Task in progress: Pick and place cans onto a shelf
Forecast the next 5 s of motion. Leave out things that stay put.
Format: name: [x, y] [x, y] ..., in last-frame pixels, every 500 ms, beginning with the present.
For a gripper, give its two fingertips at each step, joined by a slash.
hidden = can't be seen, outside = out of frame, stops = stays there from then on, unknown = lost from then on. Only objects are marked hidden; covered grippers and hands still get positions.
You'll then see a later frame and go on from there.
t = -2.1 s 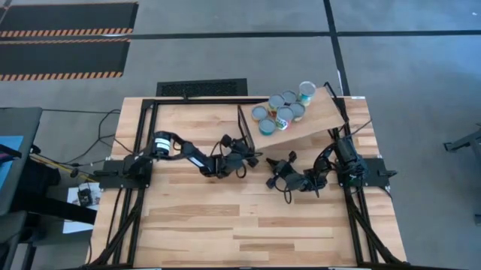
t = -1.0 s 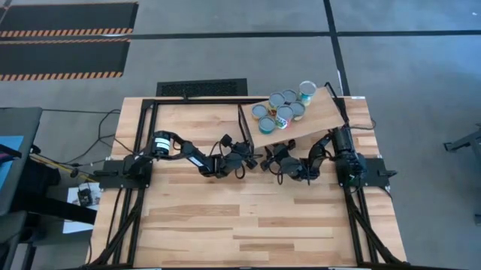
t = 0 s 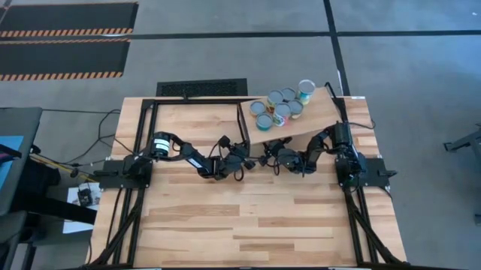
green-labelled can: hidden hidden hidden [259, 142] [265, 156] [281, 173] [301, 184] [302, 192] [302, 196] stops
robot's left gripper: [247, 140]/[247, 141] [247, 142]/[247, 142] [245, 146]/[246, 146] [231, 145]/[232, 145] [221, 143]/[221, 143] [223, 145]/[223, 145] [224, 147]/[224, 147] [225, 147]/[225, 147] [225, 147]/[225, 147] [228, 152]/[228, 152] [228, 153]/[228, 153]
robot's right gripper: [261, 139]/[265, 136] [259, 137]/[260, 136] [259, 139]/[259, 139] [263, 145]/[263, 145] [274, 161]/[274, 161] [292, 175]/[292, 175] [309, 182]/[309, 182] [311, 191]/[311, 191] [308, 191]/[311, 188] [302, 195]/[302, 195] [306, 209]/[306, 199]

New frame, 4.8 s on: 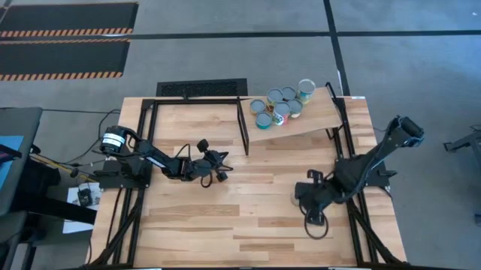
green-labelled can: [301, 197] [301, 197] [300, 194] [297, 174] [301, 133] [305, 124] [309, 114] [310, 110] stops
robot's right gripper: [303, 205]/[303, 200] [303, 206]/[303, 197] [302, 203]/[302, 200] [298, 180]/[298, 180] [300, 137]/[300, 137] [309, 119]/[309, 119] [313, 114]/[313, 114] [313, 111]/[314, 109] [312, 110]/[313, 107] [314, 105]/[316, 101] [293, 110]/[293, 109]

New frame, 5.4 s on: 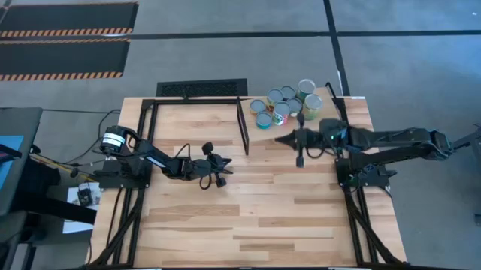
robot's left gripper: [232, 160]/[232, 160] [239, 171]/[239, 171] [222, 168]/[222, 168] [202, 165]/[202, 165] [188, 158]/[188, 158] [187, 162]/[187, 162] stops
robot's right gripper: [276, 138]/[276, 137] [280, 157]/[280, 157] [290, 157]/[290, 157] [292, 155]/[292, 154] [295, 150]/[295, 150] [299, 144]/[299, 143] [302, 142]/[302, 141] stops

